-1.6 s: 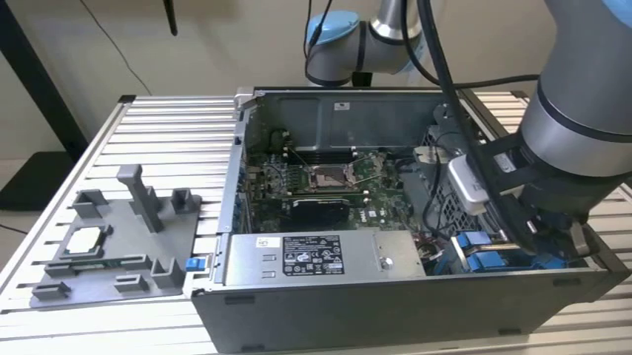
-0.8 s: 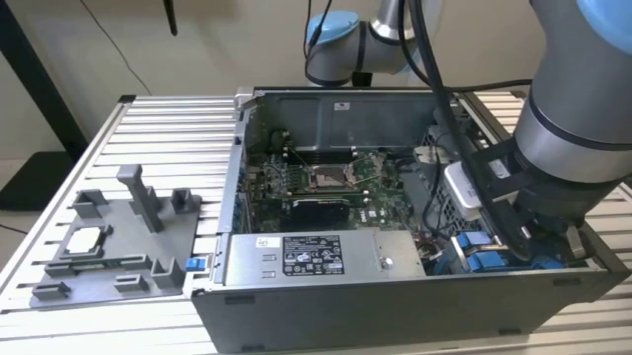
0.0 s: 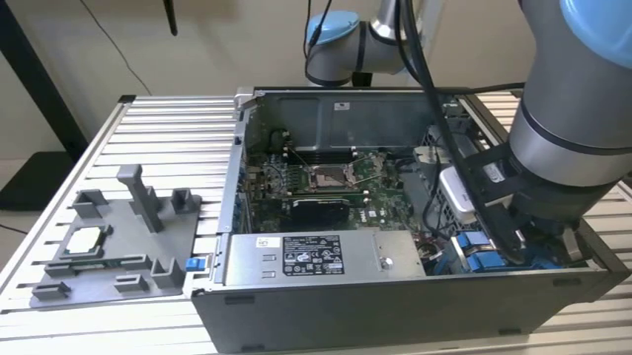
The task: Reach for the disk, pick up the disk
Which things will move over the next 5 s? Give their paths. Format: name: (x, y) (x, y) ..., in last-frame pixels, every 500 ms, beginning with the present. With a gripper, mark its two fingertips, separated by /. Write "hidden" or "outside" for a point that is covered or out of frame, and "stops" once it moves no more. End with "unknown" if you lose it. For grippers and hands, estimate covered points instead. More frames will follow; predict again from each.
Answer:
gripper: (514, 232)/(514, 232) (515, 233)/(515, 233) (514, 234)/(514, 234) (515, 232)/(515, 232) (518, 234)/(518, 234) (518, 239)/(518, 239) (510, 230)/(510, 230) (517, 221)/(517, 221) (493, 182)/(543, 243) (491, 175)/(540, 236) (492, 168)/(539, 229)

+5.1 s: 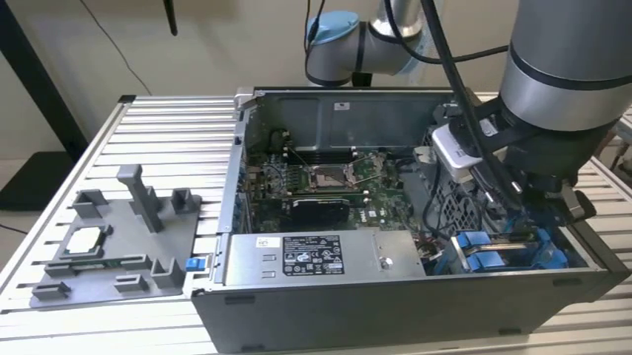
gripper: (493, 166)/(539, 228) (498, 162)/(544, 223) (497, 163)/(541, 226) (503, 163)/(547, 226) (504, 163)/(548, 225) (507, 160)/(550, 223) (514, 160)/(558, 223) (514, 161)/(557, 225) (512, 162)/(555, 226) (525, 198)/(525, 198) (524, 198)/(524, 198)

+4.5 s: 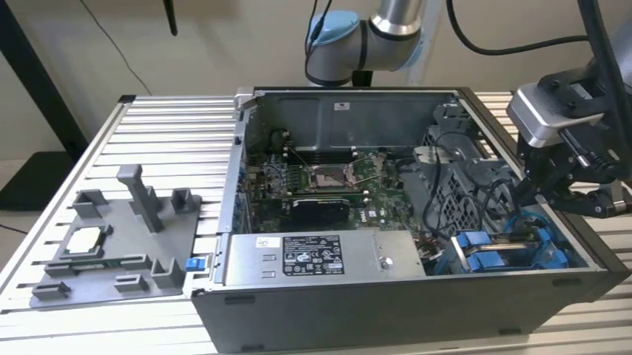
gripper: (525, 198)/(525, 198) (524, 198)/(524, 198) (523, 198)/(523, 198) (522, 198)/(522, 198) (509, 163)/(550, 227) (508, 163)/(549, 228) (507, 162)/(546, 227) (508, 162)/(547, 228) (521, 198)/(521, 198) stops

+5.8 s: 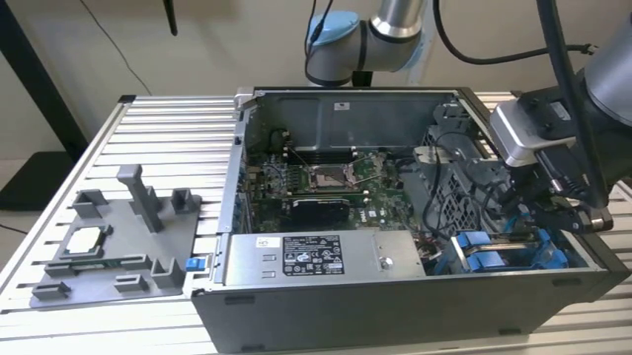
gripper: (510, 207)/(510, 207) (507, 212)/(507, 212) (506, 219)/(506, 219) (501, 219)/(501, 219) (502, 219)/(502, 219) (506, 224)/(506, 224) (508, 224)/(508, 224) stops

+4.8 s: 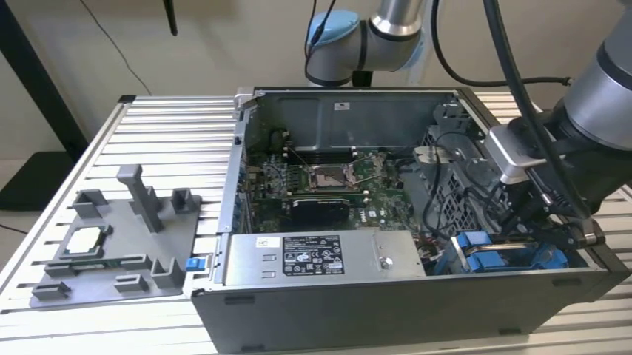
gripper: (510, 228)/(510, 228) (510, 228)/(510, 228) (510, 229)/(510, 229) (510, 229)/(510, 229) (508, 231)/(508, 231) (500, 219)/(517, 247) (495, 196)/(534, 259) (502, 184)/(544, 248) (510, 170)/(555, 235) (519, 155)/(568, 222) (528, 140)/(581, 207)

